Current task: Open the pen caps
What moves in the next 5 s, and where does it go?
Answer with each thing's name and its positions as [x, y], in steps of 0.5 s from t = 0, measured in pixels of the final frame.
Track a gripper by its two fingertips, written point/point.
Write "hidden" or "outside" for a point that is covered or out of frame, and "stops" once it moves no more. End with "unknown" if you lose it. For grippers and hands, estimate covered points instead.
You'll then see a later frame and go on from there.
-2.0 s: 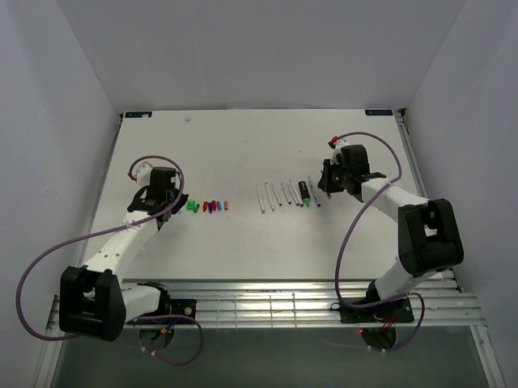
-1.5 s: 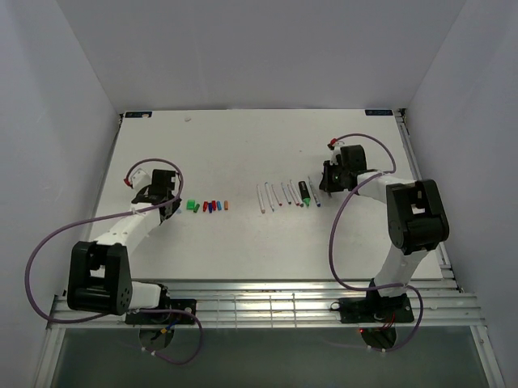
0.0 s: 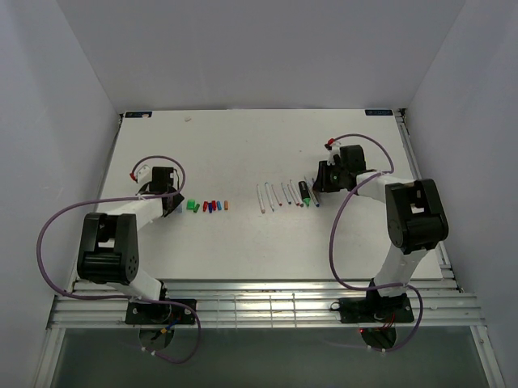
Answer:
white pen with teal end: hidden hidden [404, 248] [404, 248] [402, 245] [381, 228] [325, 217] [287, 209] [283, 207] [281, 205] [280, 203]
robot's left gripper: [168, 208]/[176, 200] [165, 206]/[180, 191] [218, 181]/[238, 171] [229, 188]/[250, 180] [228, 188]/[250, 180] [233, 184]/[254, 178] [263, 185]/[280, 181] [272, 188]/[287, 183] [278, 186]/[282, 185] stops
robot's right gripper: [314, 187]/[318, 187] [331, 173]/[340, 174] [395, 217]/[404, 226] [398, 238]/[406, 247] [399, 244]/[402, 247] [379, 228]/[379, 229] [306, 198]/[307, 198] [281, 205]/[282, 205] [278, 204]/[278, 204] [275, 202]/[279, 201] [271, 201]/[272, 201]

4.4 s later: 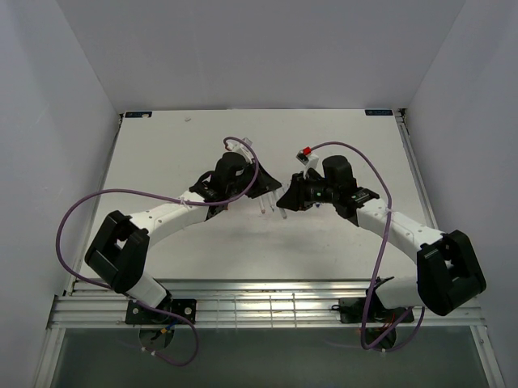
white pen with teal end: [281, 205] [280, 204] hidden hidden [282, 214] [331, 183] [330, 187] [329, 189] [329, 189] stops
white and teal pen cap: [276, 192] hidden hidden hidden hidden hidden hidden [173, 207] stops
robot's left gripper: [279, 186]/[280, 185] [279, 186]/[281, 185] [273, 181]/[276, 180] [267, 179]/[269, 178] [229, 151]/[231, 150] [174, 196]/[176, 194] [161, 211]/[163, 209] [166, 209]/[167, 207] [165, 209]/[171, 201] stops
robot's right gripper: [276, 203]/[279, 202] [272, 201]/[273, 200] [274, 196]/[276, 195] [266, 198]/[268, 197] [270, 218]/[271, 218] [325, 182]/[327, 182] [326, 188]/[327, 189] [324, 190]/[326, 190] [323, 190]/[325, 190] [323, 190]/[325, 190] [322, 194]/[323, 194]

